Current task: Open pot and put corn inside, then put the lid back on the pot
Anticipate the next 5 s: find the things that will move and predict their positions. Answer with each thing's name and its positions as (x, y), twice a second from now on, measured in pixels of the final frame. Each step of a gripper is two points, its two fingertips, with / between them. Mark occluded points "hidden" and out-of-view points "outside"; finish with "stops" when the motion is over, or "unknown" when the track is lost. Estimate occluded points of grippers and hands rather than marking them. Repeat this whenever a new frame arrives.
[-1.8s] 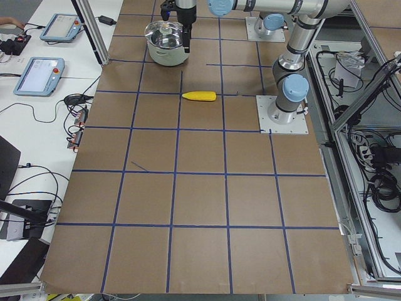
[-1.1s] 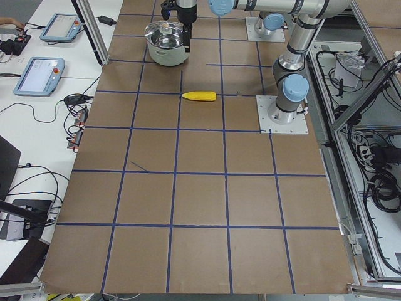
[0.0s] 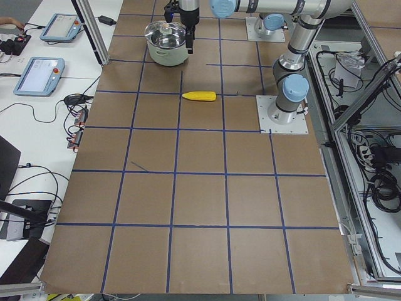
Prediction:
robot's right gripper: outside outside (175, 6)/outside (165, 23)/(167, 13) (164, 32)/(165, 22) (165, 33)/(167, 23) (166, 34)/(167, 24) stops

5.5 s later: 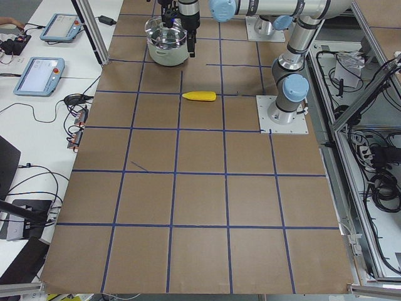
yellow corn cob: (200, 96) (200, 96) (200, 96) (200, 96) (196, 89) (191, 82) (185, 70) (171, 44) (166, 33) (167, 36) (168, 42)
robot's left gripper: (193, 57)/(194, 44) (195, 75)/(196, 61) (199, 92)/(200, 79) (202, 102)/(203, 90) (202, 102)/(202, 93) (199, 97)/(199, 92) (186, 73)/(186, 70) (170, 45)/(170, 42) (169, 37)/(169, 33) (169, 39)/(169, 36) (170, 42)/(170, 35)
robot's right gripper: (166, 28)/(166, 22) (169, 3)/outside outside outside outside outside outside outside outside stops

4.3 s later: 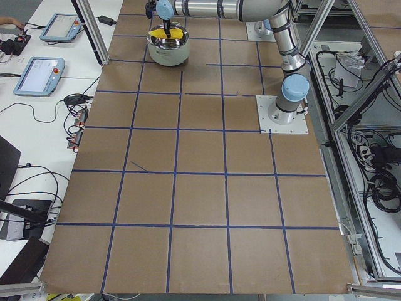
glass pot lid: hidden hidden hidden hidden (182, 11) (179, 17) (175, 23) (172, 29) (170, 31) (169, 32) (168, 33)
yellow corn cob: (167, 33) (167, 39) (168, 45) stops
robot's left gripper: (169, 38)/(169, 34) (169, 40)/(169, 37) (169, 42)/(169, 32) (165, 41)/(167, 29) (178, 46)/(180, 33) (192, 52)/(193, 39) stops
robot's right gripper: outside outside outside outside (184, 6)/(184, 1) (174, 16)/(173, 11) (173, 22)/(172, 17) (173, 26)/(172, 21) (172, 28)/(171, 23) (170, 30)/(170, 25) (170, 32)/(169, 27)

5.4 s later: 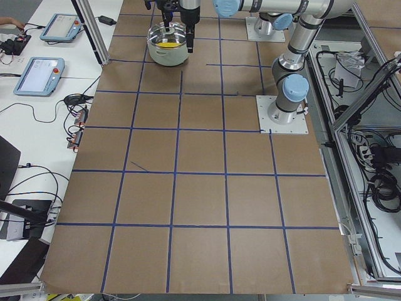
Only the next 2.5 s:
robot's right gripper: (168, 32)/(168, 27) (168, 32)/(167, 27) (167, 32)/(166, 26) (165, 29)/(164, 21) (163, 5)/outside outside

